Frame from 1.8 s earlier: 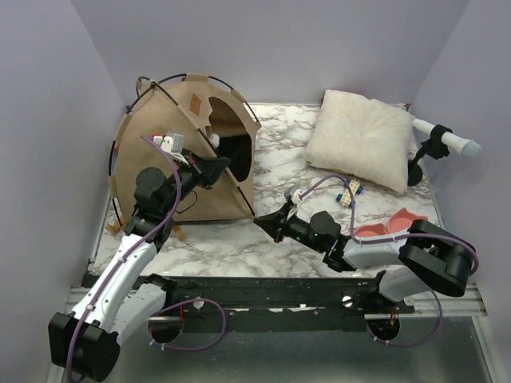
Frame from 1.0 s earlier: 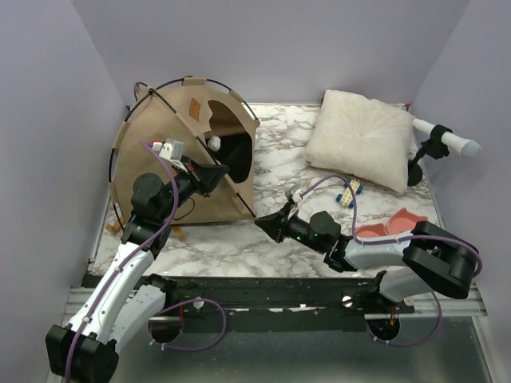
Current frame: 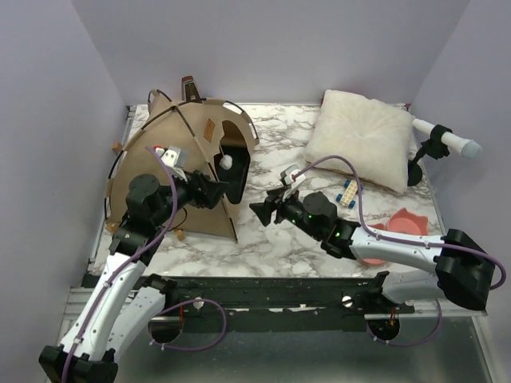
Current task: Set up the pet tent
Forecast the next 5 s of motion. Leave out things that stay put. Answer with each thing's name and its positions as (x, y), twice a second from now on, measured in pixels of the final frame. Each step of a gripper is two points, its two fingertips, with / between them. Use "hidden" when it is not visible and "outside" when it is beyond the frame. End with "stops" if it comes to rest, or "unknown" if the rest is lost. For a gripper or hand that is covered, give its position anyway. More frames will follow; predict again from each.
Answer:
white fluffy cushion: (361, 140) (361, 140) (361, 140) (361, 140) (361, 139) (342, 158) (323, 185) (326, 189) (326, 189) (327, 189) (332, 187)
toy block car with blue wheels: (350, 193) (350, 193) hidden (350, 193) (350, 193) (350, 193) hidden (372, 188) stops
robot's left gripper: (209, 176)/(228, 182) (199, 161)/(219, 164) (211, 152)/(211, 152) (203, 150)/(207, 152) (166, 149)/(197, 157) (152, 131)/(187, 138) (242, 141)/(267, 148) (263, 166)/(288, 162) (257, 190)/(282, 184) (268, 199)/(290, 191) (295, 192)/(296, 192)
robot's right gripper: (250, 203)/(266, 191) (263, 181)/(284, 173) (309, 155)/(333, 157) (322, 126)/(347, 128) (331, 135)/(331, 135) (322, 133)/(322, 133) (297, 173)/(321, 173) (336, 144)/(360, 148) (342, 155)/(362, 159) (337, 158)/(356, 164) (344, 164)/(344, 164)

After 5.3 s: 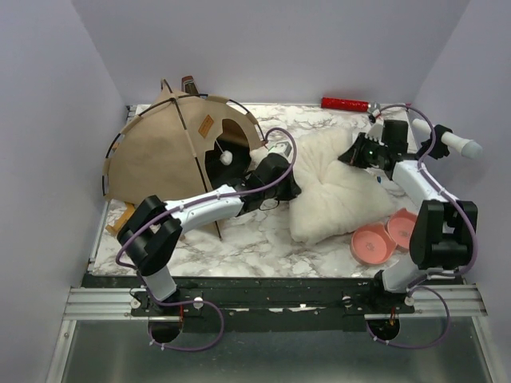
tan fabric pet tent: (184, 161) (184, 161) (184, 161) (184, 161) (181, 162) (178, 164) (173, 166) (168, 170) (166, 173) (166, 173) (166, 178)
white fluffy cushion: (334, 184) (321, 185) (308, 186) (294, 189) (277, 193) (265, 197) (250, 209) (237, 223) (237, 225) (239, 226) (235, 230)
wooden bowl stand: (147, 217) (147, 217) (147, 217) (147, 217) (147, 217) (145, 218) (142, 219) (136, 221) (133, 223) (133, 223) (129, 224)
robot's left gripper: (300, 190)/(300, 190) (297, 203)/(297, 203) (285, 198)/(285, 198) (272, 190)/(272, 190) (254, 200)/(254, 200) (247, 192)/(256, 193) (232, 152)/(251, 156) (231, 152)/(255, 156) (238, 151)/(263, 156) (247, 160)/(247, 160) (224, 171)/(224, 171)
robot's right gripper: (338, 159)/(338, 159) (292, 172)/(292, 172) (297, 167)/(297, 167) (287, 171)/(287, 171) (257, 180)/(257, 180) (249, 175)/(249, 175) (252, 188)/(252, 188) (251, 188)/(251, 188) stops

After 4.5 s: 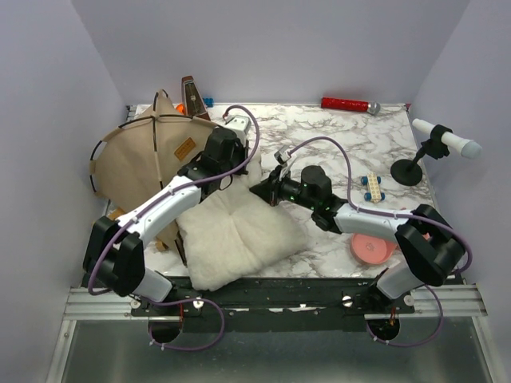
white fluffy cushion: (239, 226) (235, 230) (231, 232) (230, 225) (232, 211) (236, 199) stops
robot's left gripper: (247, 159)/(247, 159) (225, 171)/(225, 171) (206, 173)/(206, 173) (208, 158)/(208, 158) (224, 134)/(227, 134) (214, 146)/(240, 146) (218, 198)/(242, 198) (216, 235)/(238, 229) (219, 238)/(240, 231) (217, 248)/(239, 240) (205, 257)/(230, 250)
robot's right gripper: (250, 189)/(250, 188) (249, 191)/(252, 189) (246, 194)/(254, 187) (250, 212)/(264, 199) (264, 185)/(264, 185) (265, 173)/(265, 173) stops

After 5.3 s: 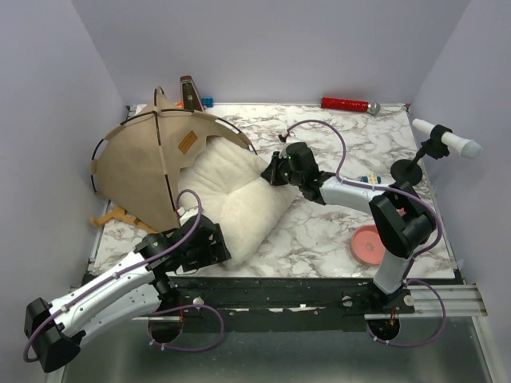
tan fabric pet tent: (169, 167) (170, 165) (170, 165) (168, 163) (165, 160) stops
white fluffy cushion: (233, 201) (232, 195) (226, 190) (216, 182) (210, 173) (209, 163) (214, 162) (213, 161) (207, 161) (200, 161) (193, 163)
robot's left gripper: (205, 263)/(229, 256) (237, 239)/(239, 239) (219, 220)/(219, 220) (203, 207)/(203, 207) (195, 193)/(195, 193) (193, 184)/(193, 184) (192, 184)/(194, 184) (179, 176)/(209, 176) (157, 178)/(179, 177) (172, 176)/(172, 176) (175, 176)/(175, 176)
robot's right gripper: (264, 174)/(264, 174) (263, 176)/(263, 176) (246, 179)/(246, 179) (228, 164)/(228, 164) (211, 156)/(223, 150) (229, 150)/(253, 143) (228, 175)/(248, 173) (221, 170)/(227, 169) (213, 166)/(213, 166) (202, 161)/(202, 161) (191, 162)/(191, 162)

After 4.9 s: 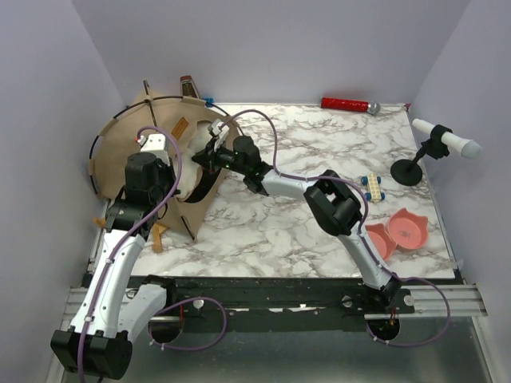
tan fabric pet tent: (165, 157) (166, 156) (166, 147) (166, 136) (165, 129) (165, 129) (166, 132) (167, 141) (167, 152) (168, 163) (169, 167)
white fluffy cushion: (193, 163) (194, 165) (198, 156) (202, 146) (203, 140) (203, 140) (203, 141) (201, 149) (199, 159) (197, 169) (199, 173)
wooden bowl stand: (137, 220) (137, 220) (137, 220) (137, 220) (137, 220) (137, 220) (145, 228) (176, 224) (215, 215) (253, 205) (265, 204)
robot's left gripper: (175, 176)/(175, 176) (176, 175)/(176, 175) (183, 157)/(183, 157) (186, 134)/(186, 134) (187, 124)/(187, 124) (187, 128)/(187, 128) (187, 132)/(187, 132) (183, 133)/(183, 133) (171, 152)/(171, 152) (163, 177)/(163, 177) (168, 185)/(168, 185)
robot's right gripper: (191, 160)/(191, 160) (198, 167)/(203, 163) (205, 151)/(224, 139) (199, 208)/(212, 193) (171, 231)/(182, 217) (170, 221)/(183, 209) (178, 215)/(179, 213) (209, 236)/(209, 235) (253, 227)/(254, 226) (300, 208)/(301, 207) (315, 209)/(317, 209)

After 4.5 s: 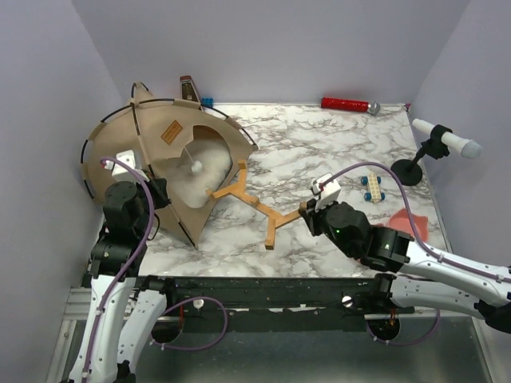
tan fabric pet tent: (168, 164) (169, 167) (170, 171) stops
white fluffy cushion: (197, 170) (199, 173) (201, 177) stops
wooden bowl stand: (255, 204) (265, 204) (275, 204) (285, 203) stops
pink pet bowl: (373, 243) (373, 243) (373, 243) (373, 243) (372, 243) (371, 240) (346, 195) (290, 173) (277, 179) stops
robot's left gripper: (163, 178)/(163, 178) (168, 185)/(168, 185) (147, 180)/(177, 177) (140, 186)/(171, 182) (140, 185)/(171, 181) (139, 185)/(170, 181) (137, 185)/(168, 181) stops
robot's right gripper: (302, 208)/(304, 207) (316, 209)/(318, 209) (307, 207)/(334, 207) (337, 204)/(361, 215) (344, 223)/(364, 234) (352, 231)/(352, 231) (334, 177)/(334, 177) (274, 158)/(274, 158) (265, 167)/(265, 167) (263, 168)/(263, 168) (260, 166)/(266, 173)

